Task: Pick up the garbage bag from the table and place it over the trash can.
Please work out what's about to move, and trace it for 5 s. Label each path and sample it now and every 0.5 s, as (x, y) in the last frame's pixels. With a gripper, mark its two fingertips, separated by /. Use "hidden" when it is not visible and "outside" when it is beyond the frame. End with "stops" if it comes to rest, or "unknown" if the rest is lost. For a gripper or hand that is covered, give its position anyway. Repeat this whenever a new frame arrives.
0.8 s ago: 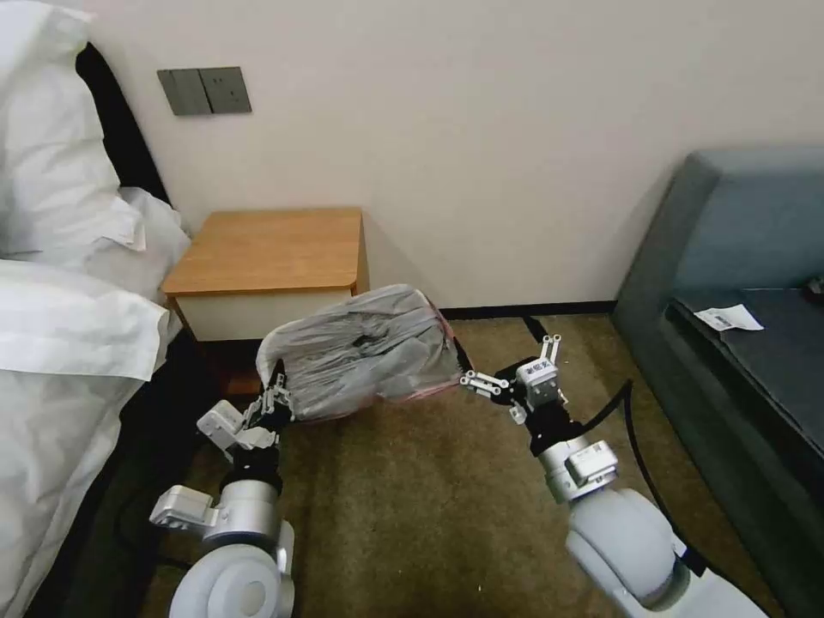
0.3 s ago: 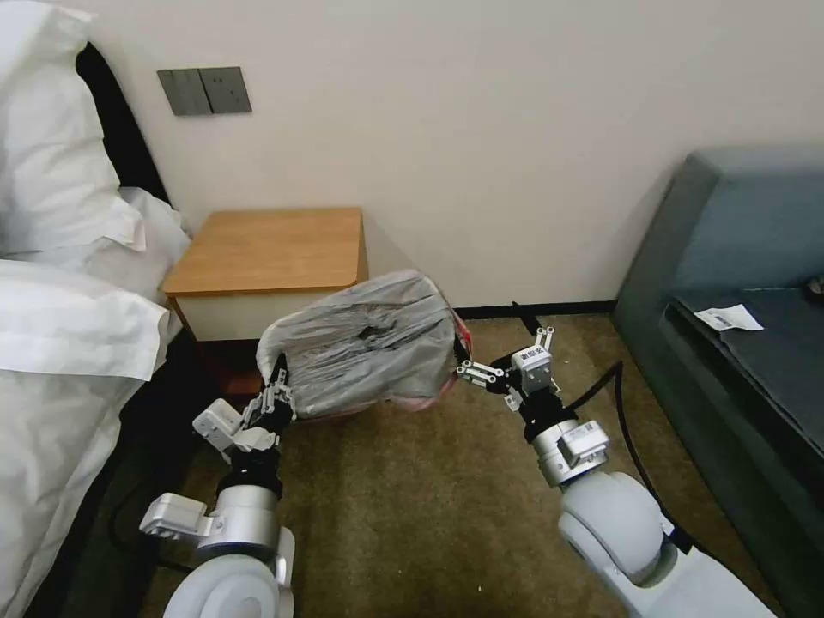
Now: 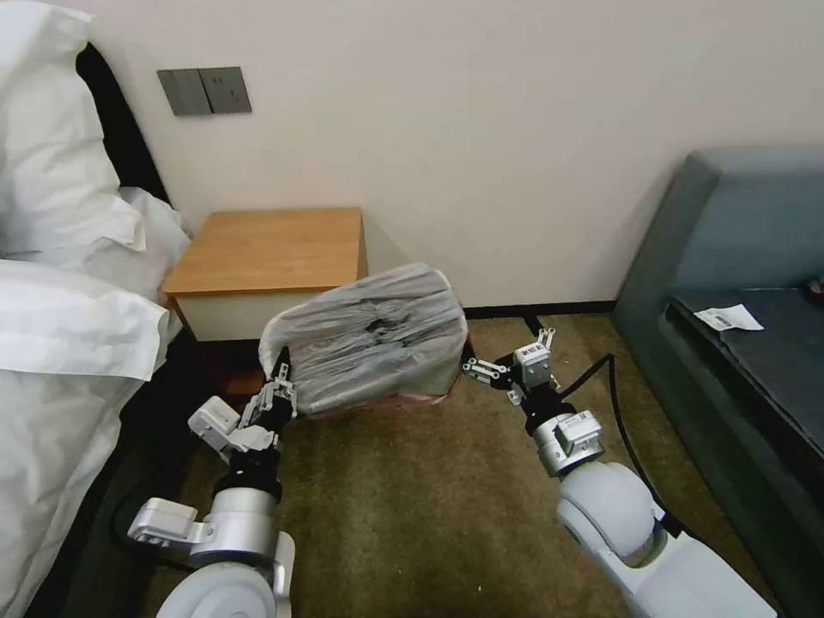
green trash can: (364, 341) (368, 344) (348, 366) (346, 377) (364, 388) (366, 394) (368, 400) (365, 401) (372, 405) (380, 408) (379, 411)
gray garbage bag: (367, 340) (369, 341) (353, 364) (349, 376) (368, 388) (372, 394) (375, 400) (374, 402) (380, 405) (386, 409) (384, 412)
robot's left gripper: (280, 353)/(284, 349) (283, 353)/(286, 348) (273, 375)/(277, 370) (279, 370)/(286, 368) (299, 372)/(306, 371) (304, 372)/(312, 371) (311, 379)/(319, 379) (311, 377)/(319, 378) (316, 381)/(324, 381) (325, 384)/(333, 385) (305, 385)/(313, 385)
robot's right gripper: (520, 309)/(462, 332) (522, 309)/(466, 332) (514, 306)/(454, 335) (464, 303)/(411, 349) (401, 364)/(389, 382) (380, 387)/(380, 388) (369, 383)/(369, 383) (369, 377)/(369, 378) (362, 378)/(362, 378) (356, 381)/(356, 382) (345, 387)/(345, 387)

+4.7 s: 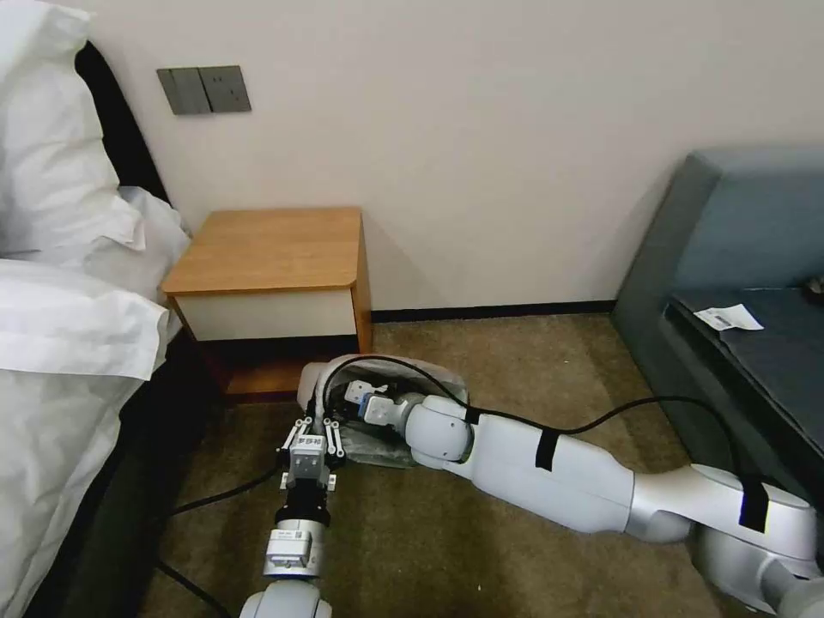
green trash can: (384, 409) (377, 412) (370, 414) (374, 427) (393, 454) (406, 468) (406, 466) (404, 461) (398, 465) stops
gray garbage bag: (389, 411) (380, 413) (372, 415) (376, 424) (397, 445) (410, 463) (409, 462) (406, 454) (399, 451) stops
robot's left gripper: (321, 386)/(329, 386) (300, 387)/(307, 386) (298, 403)/(305, 402) (294, 415)/(300, 413) (329, 449)/(334, 447) (333, 456)/(339, 454) (333, 452)/(338, 451) (327, 448)/(344, 443) (313, 454)/(358, 443) (294, 421)/(349, 416) (282, 401)/(340, 395)
robot's right gripper: (356, 381)/(356, 381) (345, 396)/(345, 396) (385, 374)/(385, 375) (398, 336)/(398, 336) (485, 262)/(485, 262) (501, 290)/(494, 291) (496, 355)/(458, 358) (506, 354)/(449, 359) (506, 352)/(448, 357) (492, 359)/(436, 365) (492, 365)/(435, 374)

